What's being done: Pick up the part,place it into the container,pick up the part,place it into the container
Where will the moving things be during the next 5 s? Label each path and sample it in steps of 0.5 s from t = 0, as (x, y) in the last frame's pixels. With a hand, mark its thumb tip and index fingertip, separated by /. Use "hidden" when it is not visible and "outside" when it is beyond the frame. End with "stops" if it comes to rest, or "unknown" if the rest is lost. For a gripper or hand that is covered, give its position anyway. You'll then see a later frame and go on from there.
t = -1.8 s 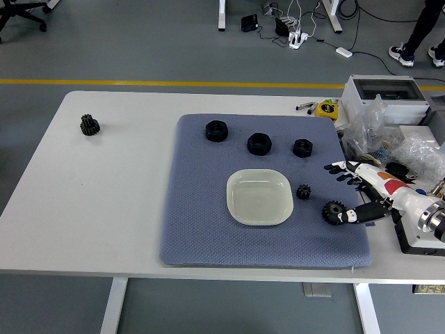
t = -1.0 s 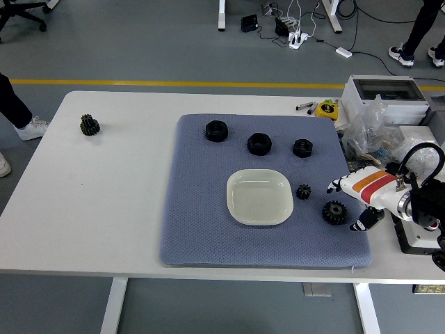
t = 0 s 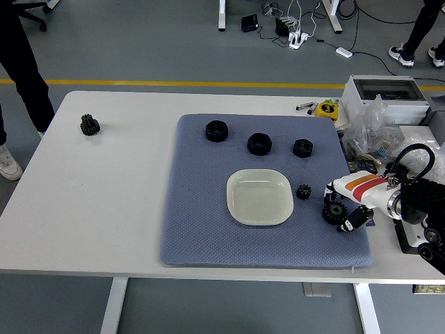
large black gear: (334, 212) (334, 213) (321, 203) (290, 194) (263, 195) (252, 202) (248, 205) stops
white five-fingered robot hand: (337, 230)/(327, 202) (337, 226)/(327, 202) (321, 218)/(312, 193) (291, 208)/(281, 183) (265, 208)/(254, 185) (262, 212)/(243, 181) (272, 200)/(247, 161) (309, 196)/(293, 164) (307, 205)/(296, 177) (303, 201)/(297, 184) (301, 198)/(298, 185)

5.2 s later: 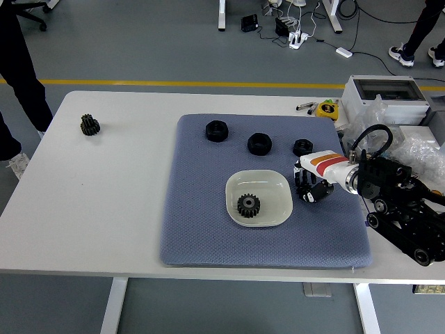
small black gear: (303, 191) (302, 191) (302, 191) (302, 191) (302, 191) (301, 192) (303, 191) (304, 190) (307, 186) (296, 166) (255, 199)
white five-fingered robot hand: (301, 197)/(298, 184) (294, 186)/(287, 168) (305, 186)/(302, 170) (306, 198)/(294, 163) (303, 202)/(291, 167) (299, 205)/(296, 186) (303, 200)/(301, 186) (304, 198)/(303, 185) (308, 194)/(307, 180) (297, 175)/(295, 161) (258, 208)/(251, 192)

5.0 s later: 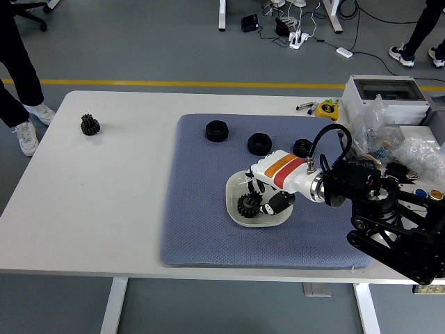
white five-fingered robot hand: (258, 208)/(251, 192) (253, 208)/(247, 192) (253, 208)/(248, 192) (253, 208)/(249, 192) (253, 207)/(245, 188) (248, 189)/(238, 159) (255, 126)/(257, 87) (330, 93)/(309, 59) (407, 98)/(388, 99) (407, 167)/(388, 146) (407, 184)/(388, 157)

